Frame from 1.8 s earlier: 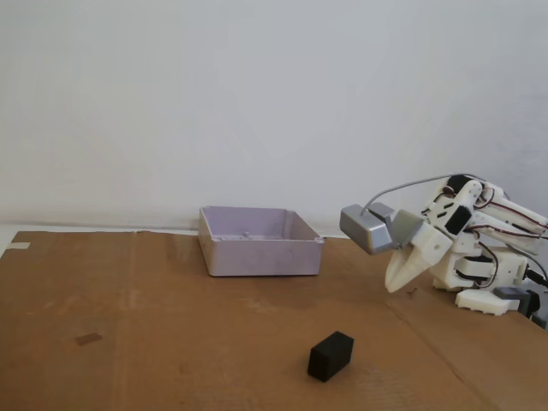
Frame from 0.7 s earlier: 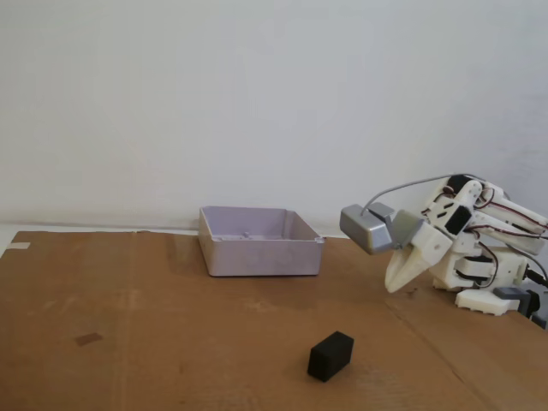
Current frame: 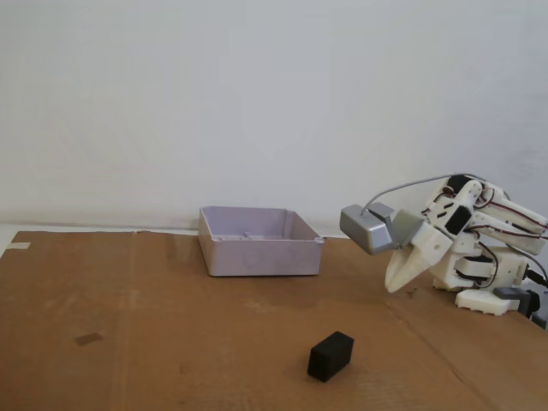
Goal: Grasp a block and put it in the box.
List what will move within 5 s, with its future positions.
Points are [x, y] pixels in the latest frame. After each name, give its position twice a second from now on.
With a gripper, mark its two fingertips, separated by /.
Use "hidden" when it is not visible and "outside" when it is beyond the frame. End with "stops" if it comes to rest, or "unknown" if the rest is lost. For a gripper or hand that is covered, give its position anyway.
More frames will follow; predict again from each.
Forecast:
gripper: [386, 288]/[386, 288] [386, 288]/[386, 288] [386, 288]/[386, 288] [386, 287]/[386, 287] [386, 281]/[386, 281] [392, 267]/[392, 267] [379, 238]/[379, 238] [369, 226]/[369, 226] [350, 225]/[350, 225] [356, 244]/[356, 244] [343, 253]/[343, 253]

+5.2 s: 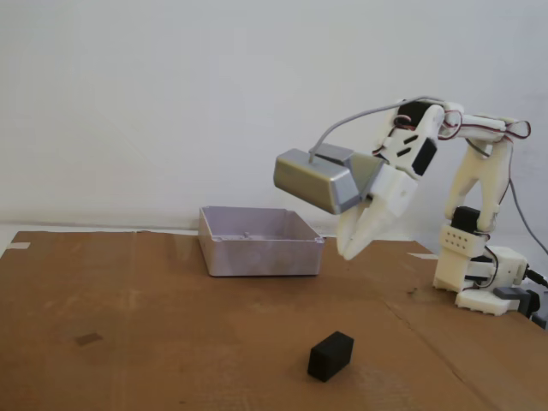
gripper: [338, 254]/[338, 254] [341, 280]/[341, 280] [338, 283]/[337, 282] [334, 283]/[312, 266] [334, 283]/[312, 266] [334, 283]/[312, 266] [346, 316]/[307, 296] [352, 328]/[312, 310] [353, 343]/[312, 332] [347, 355]/[306, 342] [348, 365]/[310, 360]

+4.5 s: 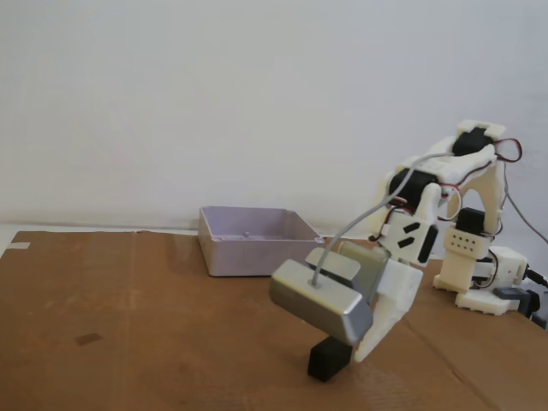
gripper: [347, 355]/[306, 342] [348, 365]/[310, 360] [353, 381]/[316, 380] [344, 376]/[306, 373] [340, 376]/[301, 373] [337, 375]/[297, 372] [337, 376]/[297, 372] [336, 378]/[313, 377] [327, 372]/[317, 371] stops

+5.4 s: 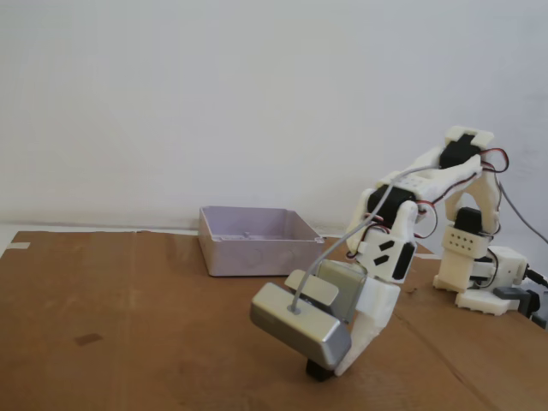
black block: [328, 357] [325, 354] [322, 351] [315, 336] [302, 295] [289, 255] [277, 224] [263, 201] [260, 193] stops
gripper: [327, 372]/[317, 371] [327, 372]/[317, 371] [325, 371]/[314, 369] [313, 352]/[302, 348] [296, 308]/[285, 302] [283, 266]/[273, 257] [270, 229]/[261, 218] [253, 204]/[244, 193] [242, 189]/[235, 179] [242, 178]/[235, 168] [256, 199]/[250, 190]

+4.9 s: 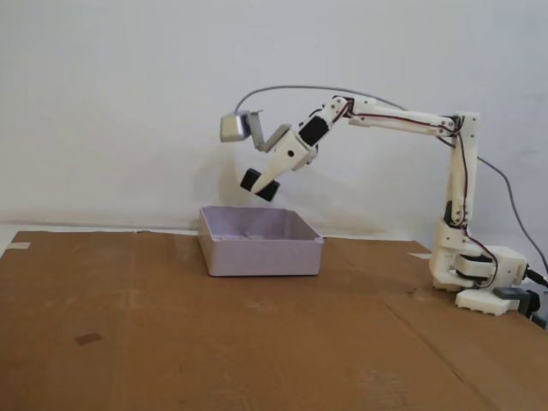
black block: [259, 185] [267, 206] [274, 223] [275, 226] [269, 223] [263, 221] [266, 227] [270, 237] [272, 244] stops
gripper: [252, 189]/[246, 181] [270, 225]/[262, 218] [265, 229]/[258, 222] [270, 231]/[263, 223] [260, 217]/[255, 209] [254, 223]/[248, 215] [256, 233]/[250, 224] [261, 241]/[255, 233] [266, 248]/[256, 237] [265, 248]/[246, 228] [265, 248]/[242, 222]

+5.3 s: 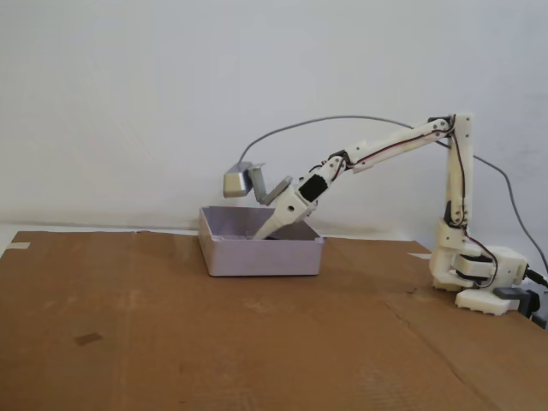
gripper: [254, 237]/[234, 209] [244, 221]/[227, 191] [243, 206]/[228, 174] [241, 180]/[229, 145] [236, 167]/[225, 129] [244, 148]/[235, 107] [256, 158]/[255, 157] [277, 154]/[277, 154] [303, 167]/[303, 166] [319, 174]/[319, 173] [335, 202]/[334, 201]

